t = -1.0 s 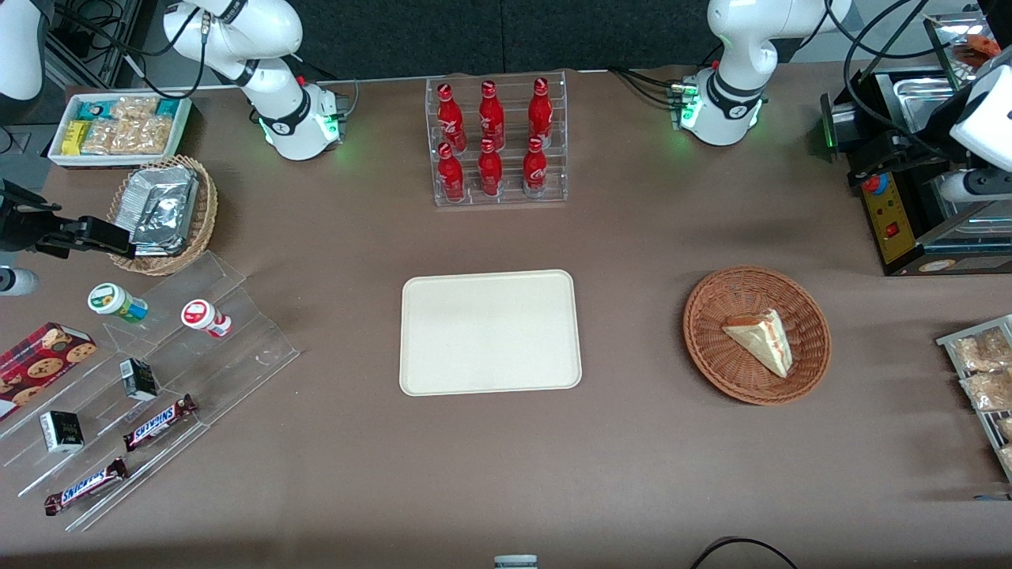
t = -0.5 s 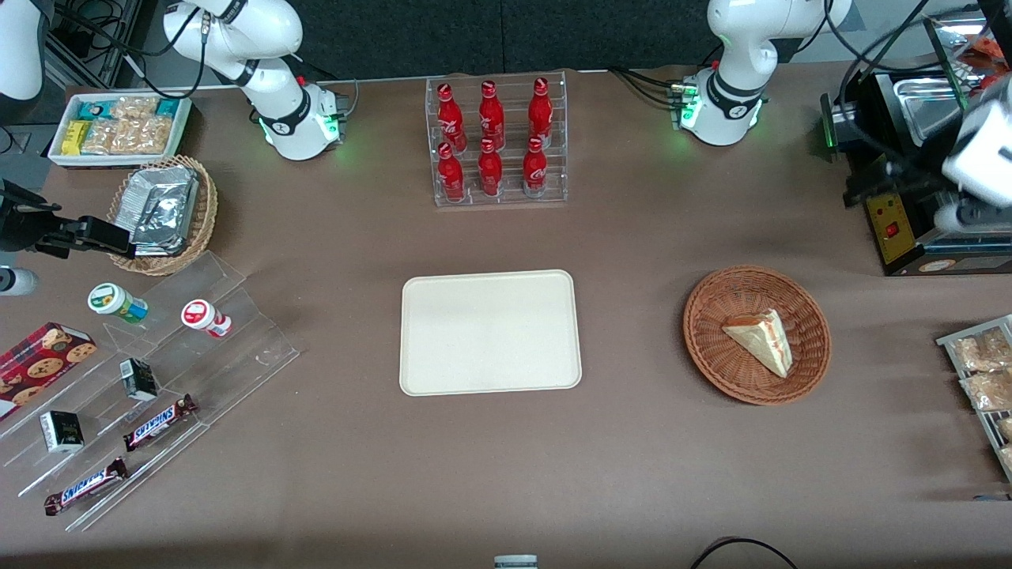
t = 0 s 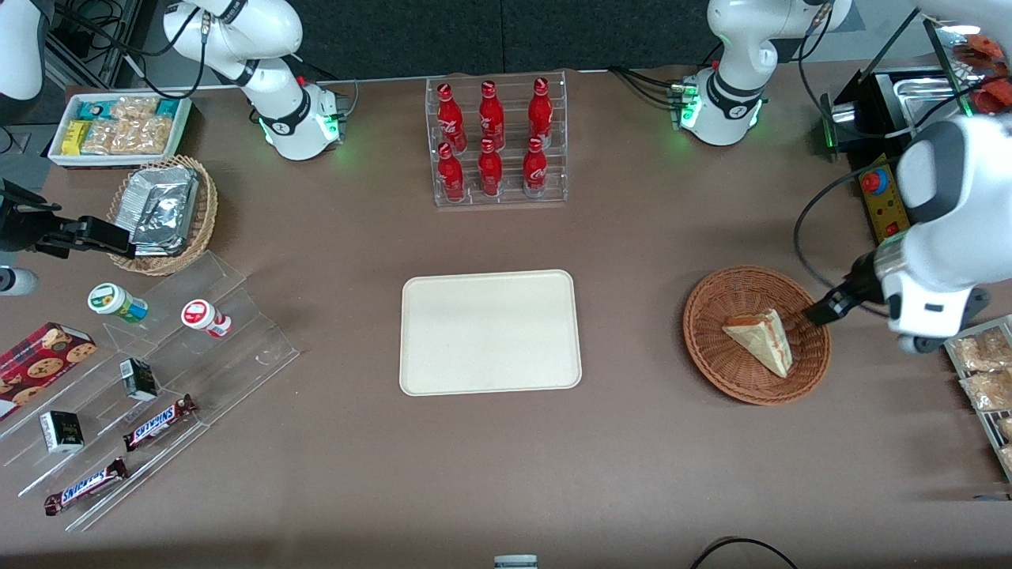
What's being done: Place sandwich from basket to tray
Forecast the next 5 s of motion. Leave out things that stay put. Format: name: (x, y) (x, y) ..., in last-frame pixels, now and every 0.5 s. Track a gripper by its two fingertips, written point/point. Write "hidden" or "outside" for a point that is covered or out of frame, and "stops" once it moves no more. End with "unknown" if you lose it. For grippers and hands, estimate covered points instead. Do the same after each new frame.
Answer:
triangular sandwich: (762, 340) (762, 340) (762, 340) (762, 340) (769, 338) (753, 326) (679, 315) (578, 317) (518, 318) (502, 319) (501, 319)
gripper: (808, 315)/(846, 282) (757, 343)/(780, 305) (752, 338)/(773, 302) (747, 337)/(767, 304) (758, 335)/(765, 323) (766, 304)/(771, 298) (666, 277)/(672, 273) (562, 285)/(569, 283) (509, 292)/(515, 291) (501, 296)/(507, 295) (488, 302)/(512, 297)

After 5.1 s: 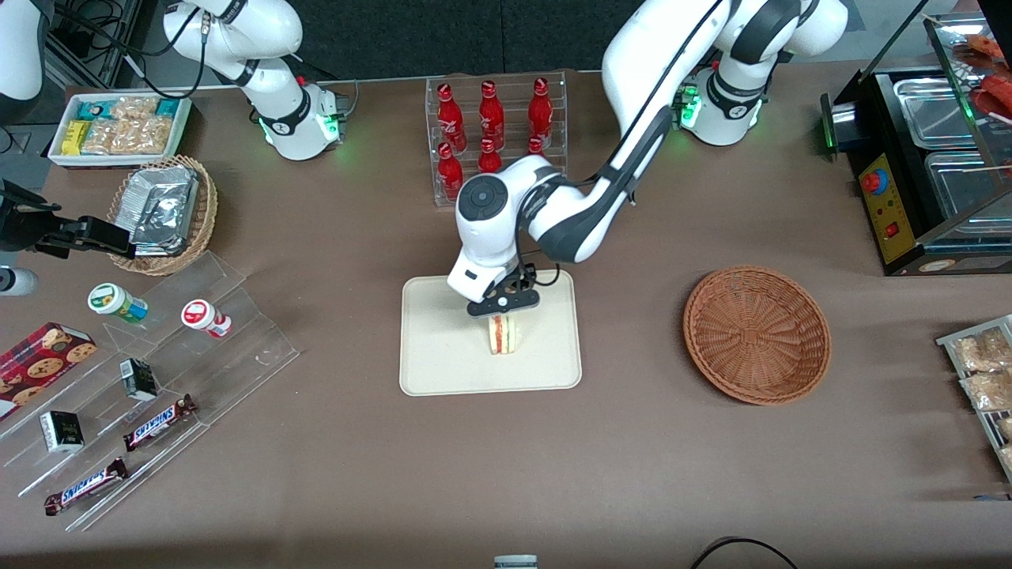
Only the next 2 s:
gripper: (488, 303)/(517, 296) (571, 282)/(620, 256) (714, 243)/(770, 213) (822, 181)/(887, 167) (874, 162)/(937, 154)

